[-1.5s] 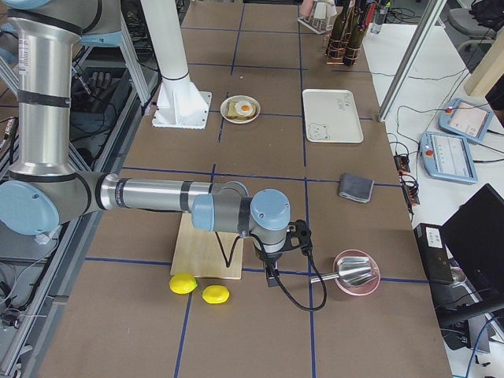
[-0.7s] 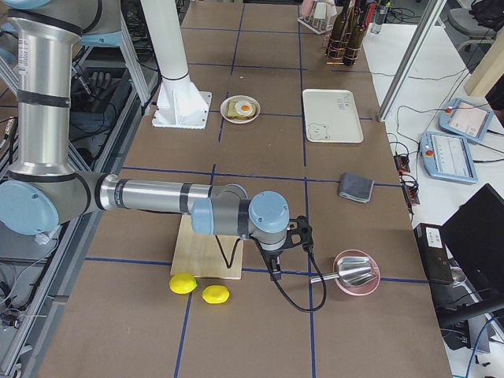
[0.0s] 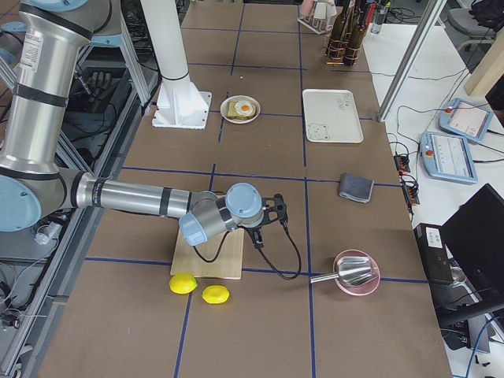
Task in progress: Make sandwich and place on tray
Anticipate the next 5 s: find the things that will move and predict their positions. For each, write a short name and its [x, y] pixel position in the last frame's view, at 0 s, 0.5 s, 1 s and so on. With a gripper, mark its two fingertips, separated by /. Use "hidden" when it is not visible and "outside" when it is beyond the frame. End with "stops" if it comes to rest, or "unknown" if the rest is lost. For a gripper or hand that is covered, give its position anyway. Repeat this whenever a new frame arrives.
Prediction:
plain bread slice: hidden hidden hidden [218, 211] [218, 211] [218, 211] [218, 211] [219, 208] [222, 194] [231, 169] [245, 135]
robot's right gripper: [253, 215]/[259, 240] [238, 203]/[241, 227] [230, 202]/[232, 224] [226, 209]/[228, 227] [225, 211]/[227, 225] [225, 215]/[226, 223] [224, 216]/[225, 223] [224, 218]/[224, 219] [226, 206]/[226, 208] [248, 176]/[249, 177] [269, 133]/[269, 134]

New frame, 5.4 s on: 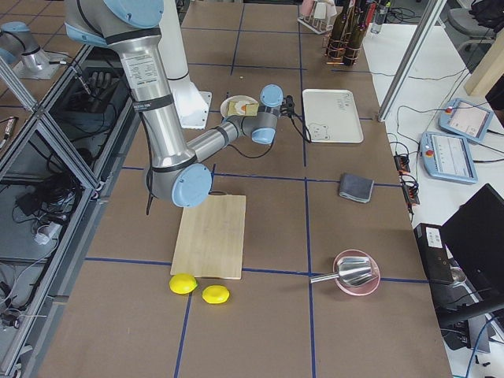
plain bread slice: [254, 111] [250, 109] [245, 107] stops
robot's left gripper: outside outside outside outside outside outside outside [298, 3]/[290, 7] [285, 41]/[279, 44] [260, 73]/[257, 78] [250, 89]/[248, 95]
robot's right gripper: [265, 119]/[265, 120] [253, 113]/[253, 114] [247, 111]/[248, 112] [248, 110]/[248, 111] [251, 110]/[251, 114] [266, 105]/[267, 121] [286, 122]/[290, 138] [295, 158]/[305, 176] [272, 215]/[282, 239] [254, 234]/[261, 261] [255, 234]/[261, 260]

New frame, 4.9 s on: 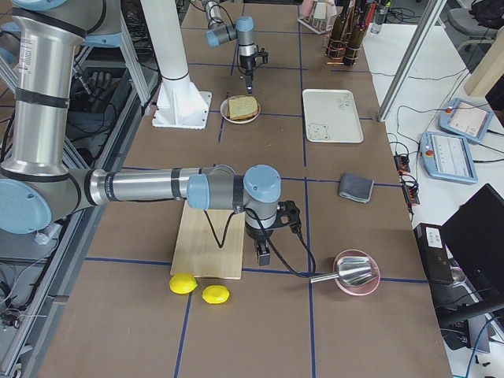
plain bread slice: [243, 106] [244, 106] [245, 106] [246, 106] [256, 102] [285, 91] [310, 90] [334, 95] [335, 102] [334, 108] [334, 110]
round white plate: [240, 109] [241, 109] [243, 109] [244, 109] [254, 105] [282, 94] [307, 93] [332, 97] [333, 104] [332, 111] [332, 113]
bread slice with fried egg: [241, 109] [243, 110] [244, 110] [245, 110] [255, 107] [284, 96] [309, 95] [334, 99] [334, 106] [333, 112] [333, 114]
robot's left gripper: [250, 88]/[249, 93] [246, 95]/[246, 99] [243, 99]/[243, 99] [243, 99]/[242, 99] [250, 93]/[250, 93] [277, 81]/[277, 81] [313, 78]/[313, 78] [330, 84]/[330, 85] [333, 91]/[333, 91] [330, 96]/[330, 97] [332, 84]/[332, 90]

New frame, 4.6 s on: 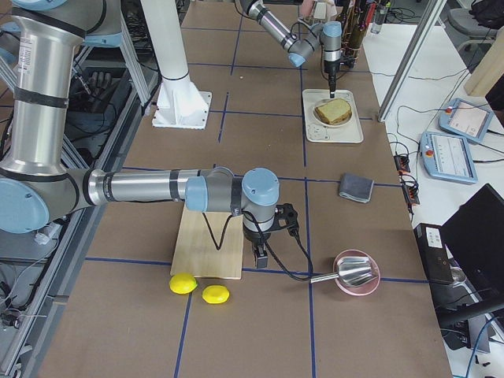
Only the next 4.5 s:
robot's left gripper: [330, 95]/[330, 98] [330, 77]/[330, 84] [319, 47]/[314, 53] [313, 15]/[307, 22] outside/[294, 3] outside outside stops
robot's right gripper: [252, 236]/[258, 263] [253, 236]/[259, 262] [255, 234]/[260, 261] [258, 233]/[262, 260] [259, 232]/[264, 258] [260, 232]/[265, 258] [261, 234]/[266, 261] [263, 233]/[268, 260] [262, 235]/[268, 261] [260, 237]/[265, 263]

